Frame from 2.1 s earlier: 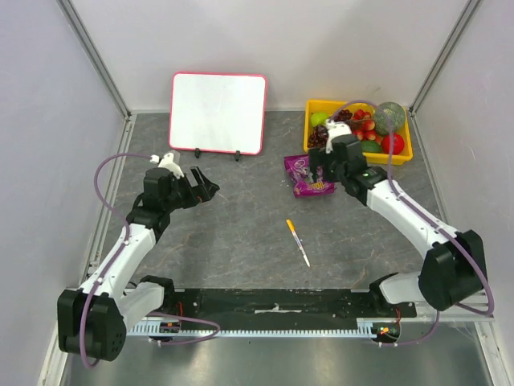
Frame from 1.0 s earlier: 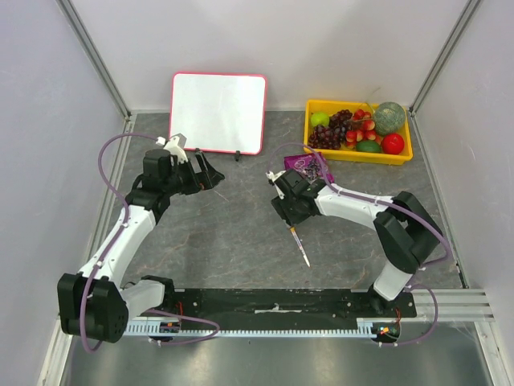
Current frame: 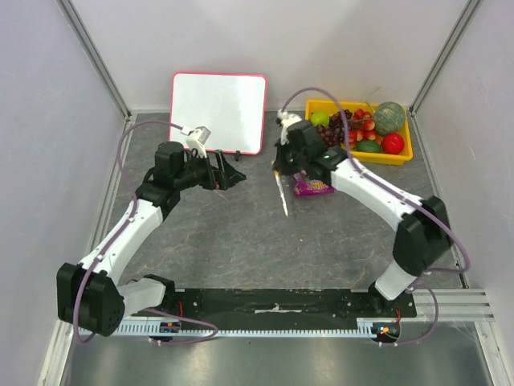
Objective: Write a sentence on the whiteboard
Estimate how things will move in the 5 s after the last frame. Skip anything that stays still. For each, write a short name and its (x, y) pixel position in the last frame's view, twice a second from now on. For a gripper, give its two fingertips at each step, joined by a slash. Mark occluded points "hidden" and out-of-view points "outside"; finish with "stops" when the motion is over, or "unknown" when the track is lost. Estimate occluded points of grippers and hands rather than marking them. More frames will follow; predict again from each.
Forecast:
white and orange marker: (281, 191) (286, 168) (288, 162) (286, 160) (274, 153) (272, 158) (273, 162) (274, 165) (273, 167) stops
robot's left gripper: (228, 175)/(245, 176) (278, 173)/(289, 178) (288, 181)/(295, 185) (290, 185)/(290, 185) (273, 178)/(273, 178) (265, 187)/(265, 187) (267, 191)/(267, 191) (267, 194)/(267, 194) (266, 196)/(266, 196) (266, 200)/(266, 200) (264, 200)/(266, 202)
robot's right gripper: (276, 167)/(276, 167) (293, 139)/(293, 139) (294, 138)/(294, 138) (287, 136)/(302, 138) (281, 142)/(300, 137) (271, 163)/(276, 157) (266, 172)/(268, 169) (266, 174)/(267, 173) (266, 175)/(266, 174) (267, 182)/(267, 181) (267, 183)/(267, 183)

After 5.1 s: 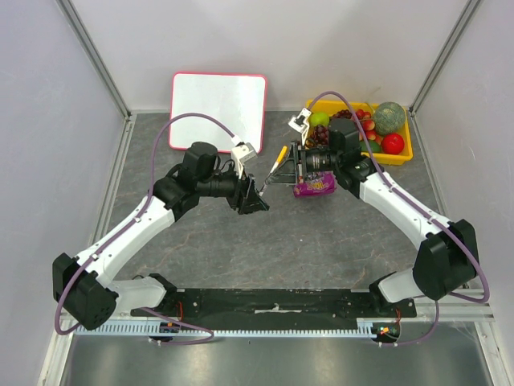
red-framed whiteboard: (218, 113) (218, 113) (218, 113) (218, 113) (218, 113) (217, 113) (217, 115) (216, 133) (220, 159) (229, 181) (247, 199)
white and orange marker: (273, 170) (296, 158) (311, 156) (313, 158) (313, 159) (313, 159) (313, 161) (314, 166) (316, 171) (319, 176) (340, 187)
robot's left gripper: (261, 196)/(268, 207) (254, 192)/(268, 203) (247, 186)/(266, 191) (238, 168)/(258, 170) (231, 163)/(247, 162) (236, 161)/(243, 161) (238, 161)/(239, 161) (237, 183)/(238, 183) (244, 211)/(245, 211) (256, 234)/(257, 234) (274, 254)/(274, 254)
robot's right gripper: (267, 181)/(267, 180) (291, 162)/(292, 162) (306, 161)/(307, 160) (307, 164)/(309, 164) (307, 164)/(309, 164) (308, 164)/(309, 164) (308, 165)/(309, 165) (309, 172)/(310, 171) (310, 176)/(312, 176) (314, 181)/(316, 180) (334, 192)/(336, 192)

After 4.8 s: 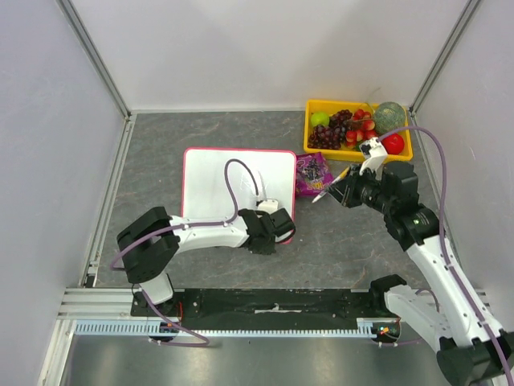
red-framed whiteboard: (239, 195) (258, 202) (263, 203) (263, 203) (264, 204) (266, 206) (268, 209) (273, 216) (275, 225) stops
white and orange marker: (333, 183) (347, 192) (349, 196) (347, 196) stops
robot's left gripper: (265, 249)/(265, 250) (287, 258)/(289, 259) (284, 256)/(306, 259) (235, 268)/(257, 270) (224, 266)/(244, 266) (238, 251)/(240, 251) (243, 255)/(244, 255) (254, 269)/(255, 269) (255, 281)/(260, 281) (251, 289)/(272, 291) (254, 281)/(282, 287)
robot's right gripper: (326, 188)/(328, 187) (342, 197)/(344, 197) (343, 199)/(345, 199) (341, 199)/(343, 199) stops

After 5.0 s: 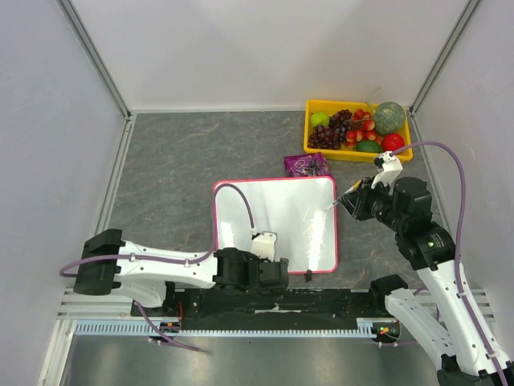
white and orange marker: (345, 193) (342, 190) (336, 183) (331, 180) (328, 180) (332, 187) (322, 190) (295, 198) (278, 209) stops
robot's left gripper: (253, 282)/(281, 288) (254, 238)/(281, 243) (244, 206)/(269, 209) (237, 195)/(258, 197) (235, 197)/(255, 199) (225, 211)/(245, 216) (211, 212)/(233, 212) (207, 217)/(222, 210) (220, 221)/(230, 218) (228, 228)/(235, 228) (233, 235)/(236, 236)
robot's right gripper: (339, 197)/(341, 197) (338, 194)/(340, 194) (330, 185)/(332, 185) (328, 179)/(330, 179) (323, 182)/(325, 182) (326, 191)/(328, 190) (316, 193)/(318, 193) (290, 201)/(291, 200) (270, 216)/(271, 214) (272, 213)/(274, 212) (274, 213)/(276, 212)

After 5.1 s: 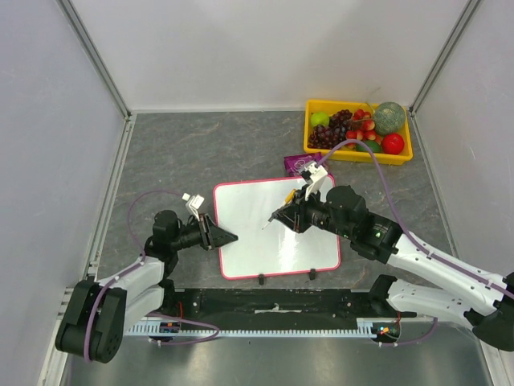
white and orange marker: (279, 209) (278, 209) (275, 203) (267, 194) (254, 182) (252, 178) (251, 175) (249, 174) (250, 178) (253, 182) (255, 184)
robot's right gripper: (274, 213)/(276, 212) (271, 213)/(273, 211) (270, 208)/(272, 206) (263, 197)/(265, 196) (248, 186)/(250, 185) (246, 180)/(248, 178) (245, 176)/(247, 174) (244, 176)/(247, 175) (245, 181)/(247, 180) (246, 188)/(248, 186) (247, 189)/(249, 188)

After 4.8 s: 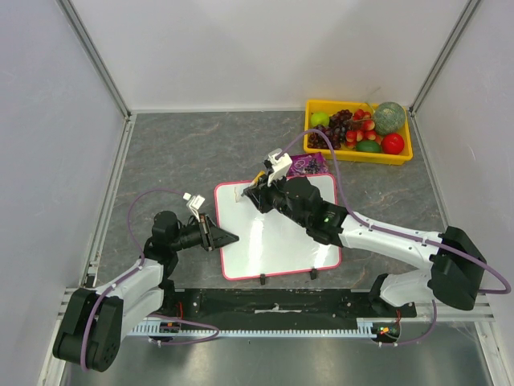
white and orange marker: (254, 184) (256, 183) (259, 182) (260, 179) (260, 178) (260, 179) (262, 180) (262, 176) (260, 174) (263, 172) (273, 174)
robot's right gripper: (247, 189)/(249, 188) (250, 188)/(252, 187) (252, 187)/(254, 186) (254, 180)/(256, 179) (254, 181)/(256, 180) (253, 186)/(256, 185) (257, 186)/(260, 185) (258, 181)/(260, 180) (254, 179)/(256, 178) (254, 177)/(256, 176) (267, 175)/(269, 174)

